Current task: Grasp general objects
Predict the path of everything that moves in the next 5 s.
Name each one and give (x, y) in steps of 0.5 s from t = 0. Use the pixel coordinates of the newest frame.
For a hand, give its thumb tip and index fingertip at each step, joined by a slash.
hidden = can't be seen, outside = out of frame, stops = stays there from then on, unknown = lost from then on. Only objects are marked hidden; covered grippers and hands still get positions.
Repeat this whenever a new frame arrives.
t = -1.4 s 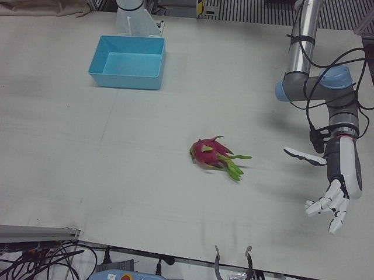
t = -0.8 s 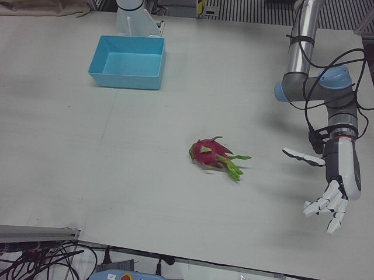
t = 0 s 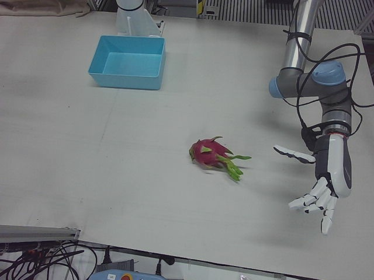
white five-fingered robot hand: (274, 147)/(289, 206) (265, 139)/(273, 194) (257, 131)/(256, 182) (248, 124)/(239, 171) (235, 124)/(218, 165) (219, 125)/(197, 164) (203, 126)/(178, 164) (204, 130)/(181, 165) (205, 136)/(183, 167) (205, 134)/(188, 162) (203, 132)/(193, 161)

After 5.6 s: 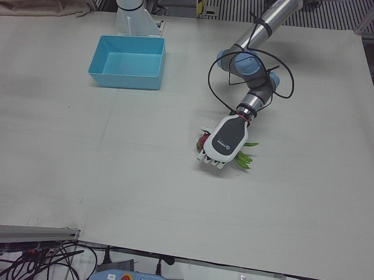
pink dragon fruit: (223, 149) (224, 149) (224, 149) (225, 149) (229, 148) (233, 147) (235, 146) (236, 144) (236, 142) (236, 141) (232, 141)
white five-fingered robot hand: (202, 129)/(199, 159) (198, 124)/(193, 155) (194, 119)/(187, 150) (191, 115)/(181, 145) (196, 117)/(180, 153) (202, 120)/(179, 161) (208, 122)/(184, 164) (215, 121)/(194, 164) (220, 121)/(204, 164) (221, 120)/(209, 164) (217, 120)/(209, 162)

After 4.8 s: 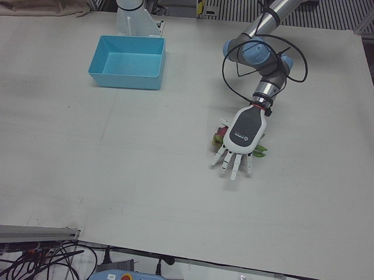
pink dragon fruit: (237, 141) (227, 140) (217, 138) (208, 137) (191, 133) (177, 125) (165, 115) (153, 104) (135, 91) (111, 76) (89, 60)
white five-fingered robot hand: (221, 120)/(212, 164) (211, 120)/(206, 159) (200, 119)/(199, 154) (190, 119)/(193, 148) (178, 114)/(179, 149) (167, 106)/(166, 143) (158, 97)/(153, 131) (149, 87)/(140, 119) (134, 75)/(120, 106) (111, 59)/(94, 90) (91, 43)/(70, 75)

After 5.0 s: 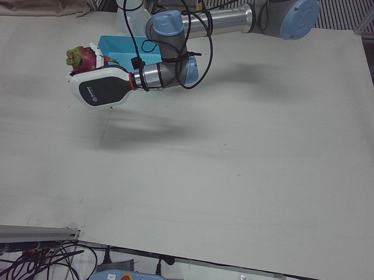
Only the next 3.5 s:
pink dragon fruit: (89, 61) (100, 53) (111, 45) (121, 39) (129, 39) (136, 51) (141, 62) (141, 62)
white five-fingered robot hand: (91, 44)/(70, 76) (102, 36)/(81, 66) (114, 29)/(93, 57) (125, 23)/(103, 49) (136, 23)/(109, 49) (140, 26)/(102, 57) (149, 39)/(102, 81) (165, 62)/(121, 116)

